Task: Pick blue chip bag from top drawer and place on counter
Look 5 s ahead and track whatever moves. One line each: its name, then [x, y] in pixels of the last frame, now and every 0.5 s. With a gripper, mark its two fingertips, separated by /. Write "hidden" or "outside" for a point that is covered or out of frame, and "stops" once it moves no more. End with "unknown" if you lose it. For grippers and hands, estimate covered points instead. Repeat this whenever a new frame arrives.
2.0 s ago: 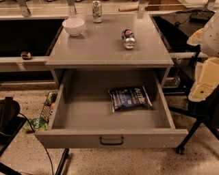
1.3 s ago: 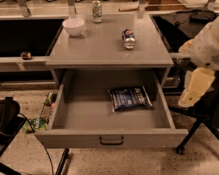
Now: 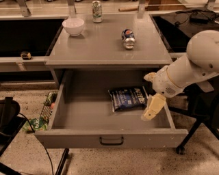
blue chip bag: [130, 98] [130, 98] [130, 98] [130, 98] [130, 98] [130, 98] [129, 99] [128, 99] [129, 100] [131, 95] [132, 94]
robot gripper: [144, 78]/[143, 119] [139, 81]/[138, 119] [135, 83]/[134, 118] [132, 84]/[131, 117] [130, 85]/[127, 117] [128, 86]/[125, 116] [125, 89]/[123, 113] [123, 93]/[122, 109] [124, 95]/[125, 106] [129, 90]/[130, 102] [130, 88]/[132, 101]

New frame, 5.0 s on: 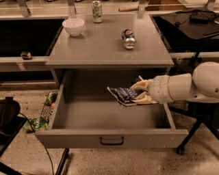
blue chip bag: [132, 94] [132, 93] [132, 85] [133, 70] [132, 62] [131, 56] [131, 49] [130, 45] [129, 42] stops
blue Pepsi can: [128, 39] [128, 39] [128, 39] [128, 39] [128, 39] [129, 39] [129, 39] [128, 37] [128, 36] [127, 35] [127, 34]
robot gripper: [130, 88]/[132, 101] [130, 87]/[132, 100] [131, 79]/[132, 93] [132, 64]/[133, 79] [132, 56]/[133, 70] [131, 51]/[132, 65] [130, 45]/[132, 58] [130, 41]/[130, 53] [129, 37]/[129, 49] [131, 30]/[129, 51] [133, 23]/[129, 54]

